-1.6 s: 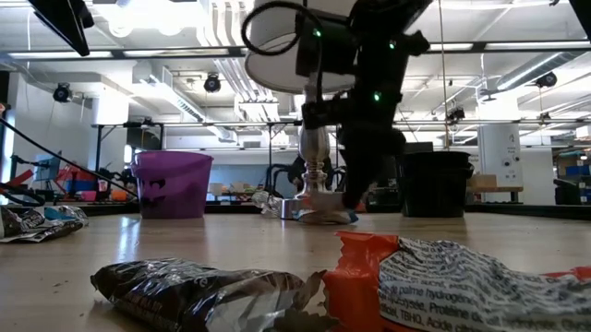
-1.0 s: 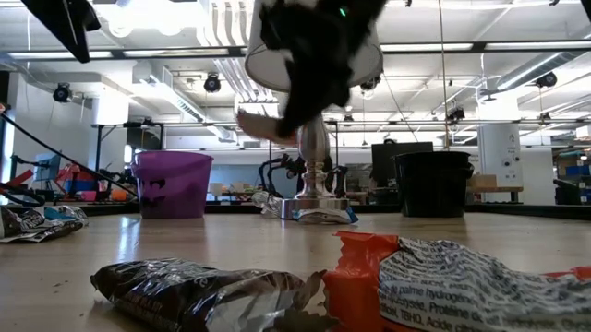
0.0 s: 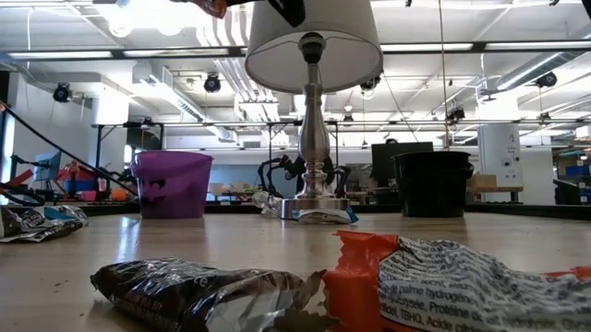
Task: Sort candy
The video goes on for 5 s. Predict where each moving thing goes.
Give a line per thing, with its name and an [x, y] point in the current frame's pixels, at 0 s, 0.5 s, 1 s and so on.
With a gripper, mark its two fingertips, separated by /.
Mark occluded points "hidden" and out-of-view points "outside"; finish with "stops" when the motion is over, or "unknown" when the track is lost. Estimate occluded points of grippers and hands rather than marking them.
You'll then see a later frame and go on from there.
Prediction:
orange and white wrapped candy bar: [203, 3] [203, 7] [203, 10] [202, 12] [173, 51] [155, 79] [165, 97] [174, 113] hidden hidden hidden
robot's left gripper: outside [197, 7]/outside [198, 7]/[194, 3] [197, 7]/[195, 5] [169, 50]/[167, 50] [149, 74]/[148, 74] [161, 91]/[161, 91] [172, 115]/[171, 116] [172, 127]/[170, 128] [168, 106]/[167, 104] [165, 101]/[163, 98]
robot's right gripper: [213, 9]/[213, 9] [214, 17]/[215, 17] [216, 21]/[216, 21] [212, 14]/[216, 21] [223, 18]/[237, 42] [225, 15]/[239, 39] [224, 15]/[237, 38] [224, 14]/[237, 38] [227, 19]/[240, 42] [337, 76]/[350, 90] [486, 97]/[493, 104]

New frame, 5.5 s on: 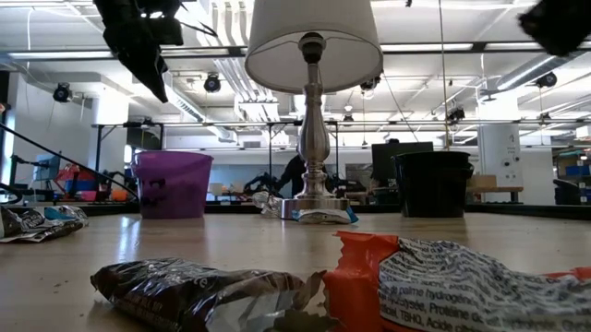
orange wrapped candy: hidden hidden hidden hidden hidden hidden hidden [432, 61] [288, 15] hidden hidden
robot's left gripper: [165, 101]/[163, 98] [165, 101]/[163, 98] [165, 101]/[164, 98] [165, 101]/[164, 98] [165, 101]/[164, 97] [176, 85]/[173, 77] [164, 72]/[159, 56] [156, 53]/[142, 28] [158, 27]/outside outside outside
robot's right gripper: outside outside outside outside outside outside outside [419, 68]/[420, 68] [283, 20]/[284, 20] outside outside

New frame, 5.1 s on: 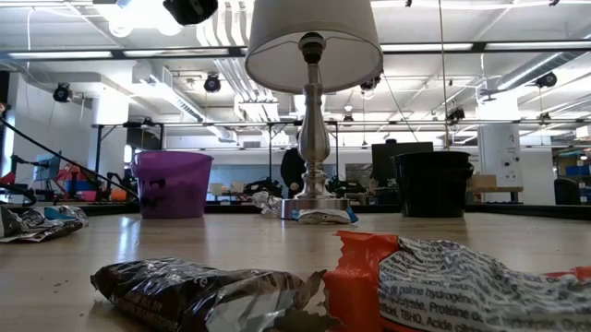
orange wrapped candy: hidden hidden hidden hidden hidden hidden hidden hidden [173, 52] [136, 77] [153, 96]
robot's left gripper: outside outside outside outside outside outside outside outside [188, 54]/[183, 48] [148, 74]/[143, 69] [163, 87]/[161, 86]
robot's right gripper: outside outside outside outside outside outside outside outside [263, 3]/[277, 26] [286, 1]/[300, 25] [289, 3]/[303, 27]

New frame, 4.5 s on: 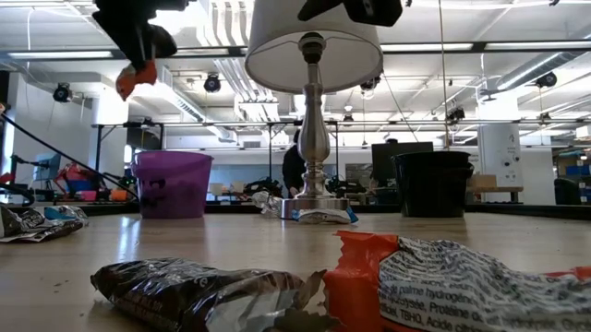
orange wrapped candy: [136, 77] [153, 96] [170, 115] hidden hidden hidden hidden hidden hidden hidden hidden
robot's left gripper: [148, 74]/[143, 69] [163, 87]/[161, 86] [174, 108]/[174, 109] [174, 115]/[173, 115] [175, 84]/[173, 79] [166, 73]/[163, 66] [162, 78]/[159, 71] [163, 78]/[162, 72] stops
robot's right gripper: [286, 1]/[300, 25] [289, 3]/[303, 27] [289, 4]/[304, 27] [289, 6]/[304, 29] [423, 69]/[432, 78] outside outside outside outside stops

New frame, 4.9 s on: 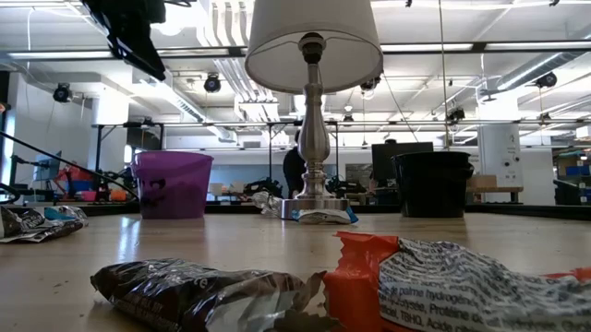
dark brown candy wrapper: hidden hidden hidden [266, 39] [213, 11] [169, 9] [170, 11] [171, 13] [156, 14] [77, 13] hidden
robot's left gripper: [163, 78]/[163, 72] [172, 52]/[168, 35] [169, 29]/[155, 1] [172, 19]/outside [169, 19]/outside [168, 19]/outside [178, 19]/outside [174, 14]/outside [168, 7]/outside [94, 6]/outside outside
robot's right gripper: outside outside [453, 166]/[454, 167] [274, 62]/[275, 63] [211, 27]/[212, 28] [168, 24]/[169, 26] [177, 37]/[179, 38] [174, 31]/[176, 32] [167, 21]/[176, 32] [172, 6]/[188, 35] [229, 50]/[243, 72]

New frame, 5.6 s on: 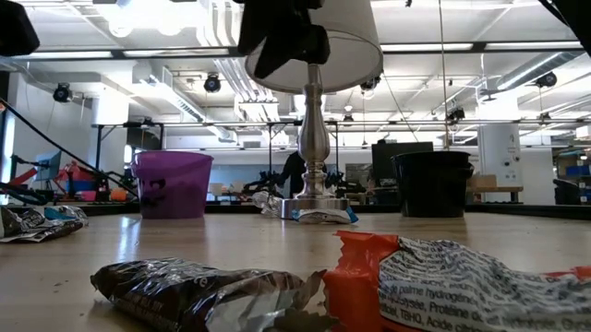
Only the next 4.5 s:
blue and silver wrapped candy: [65, 216] [65, 216] [65, 216] [65, 216] [65, 216] [65, 216] [65, 216] [66, 215] [70, 211] [91, 161]
robot's left gripper: outside outside [50, 97]/[33, 85] [33, 137]/[52, 130] [33, 158]/[64, 150] [53, 179]/[83, 169] [47, 195]/[77, 185] [47, 222]/[78, 212] [62, 222]/[71, 221] [84, 186]/[84, 186]
robot's right gripper: [247, 60]/[259, 80] [247, 62]/[260, 81] [223, 78]/[237, 93] [225, 85]/[239, 98] [228, 87]/[237, 98] [229, 87]/[237, 99] [229, 88]/[237, 99] [229, 88]/[237, 99] [229, 88]/[236, 99] [218, 81]/[227, 93]

